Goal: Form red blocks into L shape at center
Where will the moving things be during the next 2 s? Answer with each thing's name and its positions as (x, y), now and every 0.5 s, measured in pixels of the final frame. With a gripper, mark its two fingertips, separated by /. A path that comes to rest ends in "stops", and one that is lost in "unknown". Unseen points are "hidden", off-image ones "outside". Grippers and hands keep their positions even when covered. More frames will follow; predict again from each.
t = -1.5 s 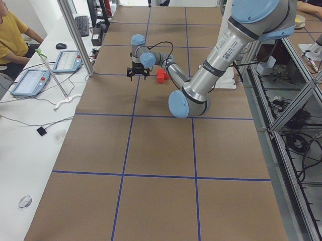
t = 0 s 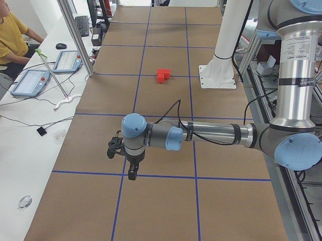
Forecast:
robot's left gripper: (134, 177)/(138, 159) (137, 176)/(142, 158) (137, 174)/(142, 156) (138, 175)/(143, 157) (143, 179)/(148, 161)

